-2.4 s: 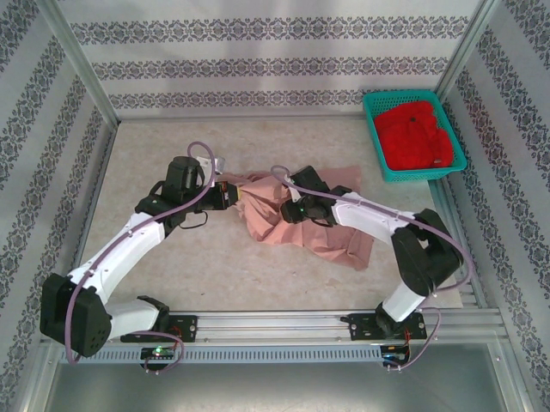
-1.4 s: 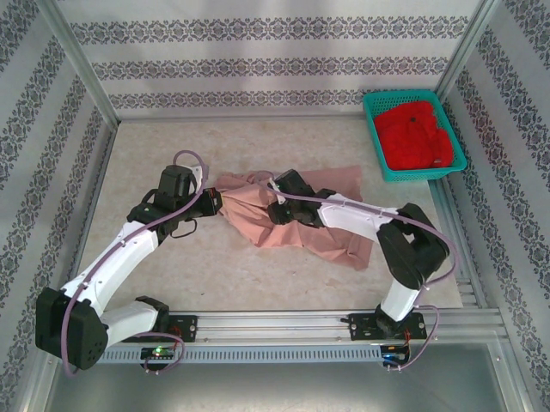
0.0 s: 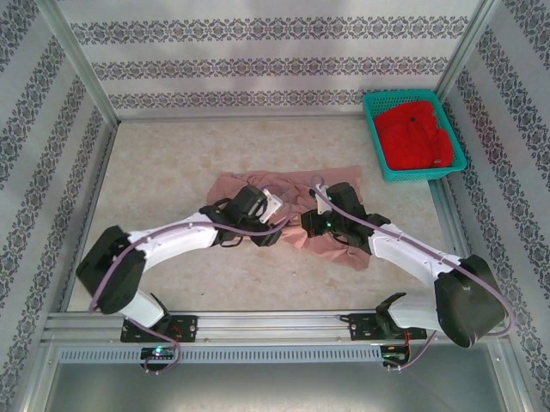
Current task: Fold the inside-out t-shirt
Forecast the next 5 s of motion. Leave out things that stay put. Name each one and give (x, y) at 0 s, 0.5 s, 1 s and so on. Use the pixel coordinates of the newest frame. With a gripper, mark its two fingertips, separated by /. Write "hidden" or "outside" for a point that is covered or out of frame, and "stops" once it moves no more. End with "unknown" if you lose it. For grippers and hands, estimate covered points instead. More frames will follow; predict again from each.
robot's left gripper: (265, 223)/(277, 233) (281, 212)/(281, 212) (277, 211)/(277, 211) (276, 210)/(276, 210) (267, 202)/(268, 202) (239, 188)/(252, 188) (260, 216)/(272, 218) (271, 213)/(276, 213) (257, 188)/(257, 188) (259, 203)/(259, 203) (261, 210)/(261, 210)
robot's right gripper: (301, 220)/(302, 220) (307, 218)/(307, 218) (314, 201)/(320, 198) (288, 245)/(298, 236) (287, 222)/(289, 221) (293, 216)/(293, 216) (292, 209)/(292, 209) (293, 207)/(294, 207) (312, 202)/(312, 202) (309, 221)/(317, 219) (284, 230)/(298, 216)

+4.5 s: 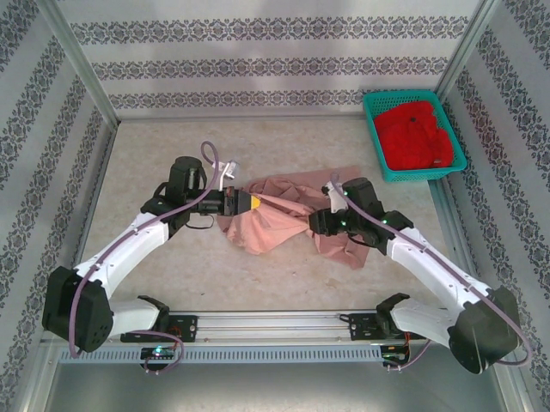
robot's left gripper: (258, 203)/(259, 203) (261, 209)/(261, 209) (245, 208)/(246, 208) (239, 215)/(250, 219) (264, 221)/(271, 225) (271, 212)/(271, 212) (273, 208)/(273, 208) (266, 202)/(270, 202) (256, 208)/(267, 211) (255, 199)/(265, 201) (266, 197)/(266, 197)
robot's right gripper: (309, 221)/(318, 219) (284, 230)/(298, 216) (277, 215)/(278, 214) (271, 206)/(271, 206) (273, 205)/(273, 205) (283, 201)/(287, 200) (281, 226)/(294, 214) (275, 221)/(276, 220) (280, 215)/(280, 215) (282, 219)/(283, 219) (301, 226)/(309, 223)

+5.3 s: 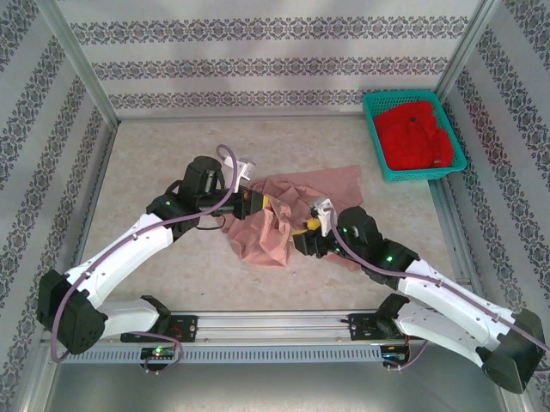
robot's left gripper: (266, 200)/(267, 200) (266, 203)/(266, 203) (243, 202)/(246, 203) (235, 212)/(247, 215) (246, 218)/(259, 223) (262, 208)/(265, 210) (273, 233)/(273, 233) (262, 232)/(269, 240) (267, 218)/(279, 226) (277, 225)/(283, 229) (272, 226)/(272, 226)
robot's right gripper: (293, 234)/(304, 226) (275, 220)/(278, 218) (277, 208)/(277, 208) (272, 201)/(273, 201) (274, 197)/(274, 197) (280, 194)/(280, 193) (309, 188)/(310, 188) (310, 195)/(310, 195) (307, 198)/(307, 197) (308, 198)/(308, 198) (325, 196)/(325, 196)

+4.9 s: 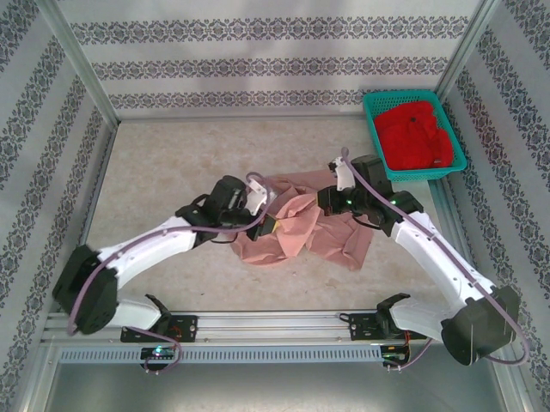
robot's left gripper: (277, 224)/(277, 224) (266, 235)/(266, 235) (283, 243)/(283, 243) (276, 242)/(276, 243) (284, 241)/(284, 242) (269, 219)/(269, 219) (265, 232)/(265, 232) (282, 246)/(285, 256) (271, 229)/(282, 244) (209, 198)/(229, 193) (221, 200)/(232, 195)
robot's right gripper: (318, 198)/(318, 198) (325, 198)/(326, 198) (309, 203)/(309, 203) (329, 200)/(329, 200) (304, 207)/(305, 207) (313, 209)/(313, 209) (329, 200)/(330, 200) (313, 206)/(313, 206) (319, 214)/(320, 214) (319, 198)/(341, 197) (300, 173)/(320, 173)

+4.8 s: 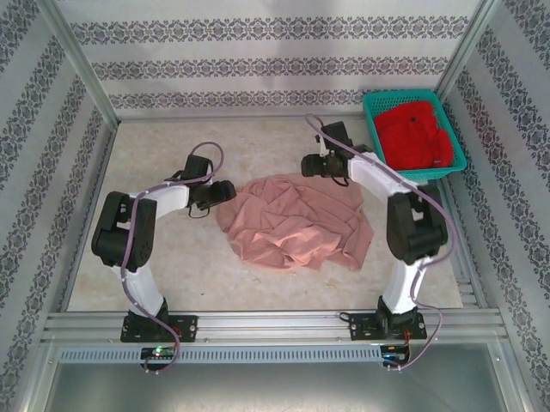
pink t-shirt: (297, 219) (297, 219) (288, 210) (279, 200) (275, 195) (276, 193) (279, 191) (284, 189) stops
robot's left gripper: (215, 202)/(232, 195) (226, 200)/(230, 198) (227, 162)/(227, 162) (209, 169)/(211, 169) (235, 231)/(252, 233) (242, 246)/(258, 252) (244, 219)/(245, 219) (252, 208)/(252, 207) (255, 208)/(255, 207) (254, 209)/(254, 209) (246, 208)/(246, 208)
robot's right gripper: (307, 169)/(327, 169) (302, 180)/(313, 180) (324, 136)/(325, 136) (360, 168)/(369, 168) (284, 228)/(299, 221) (267, 237)/(277, 233) (288, 204)/(288, 204) (303, 210)/(307, 208) (269, 228)/(274, 222) (261, 216)/(268, 210) (270, 207)/(270, 206)

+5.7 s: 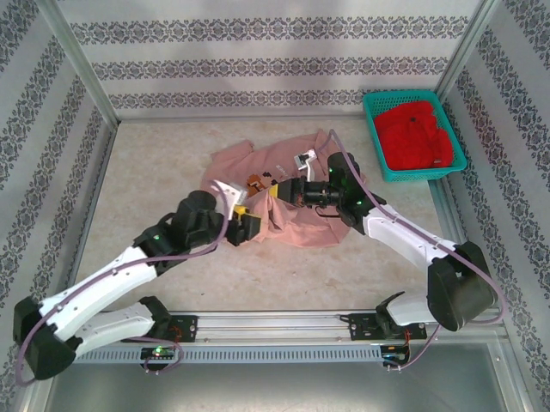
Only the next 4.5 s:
robot's left gripper: (249, 212)/(261, 219) (258, 203)/(271, 209) (279, 211)/(279, 211) (279, 219)/(279, 219) (279, 217)/(279, 217) (275, 215)/(275, 215) (246, 193)/(255, 195) (278, 225)/(286, 232) (291, 216)/(298, 219) (288, 214)/(288, 214)
robot's right gripper: (270, 193)/(270, 193) (276, 188)/(277, 188) (297, 187)/(302, 189) (298, 241)/(313, 233) (295, 243)/(303, 237) (292, 222)/(292, 222) (290, 205)/(290, 205) (292, 193)/(292, 193) (295, 189)/(296, 189) (306, 185)/(306, 185)

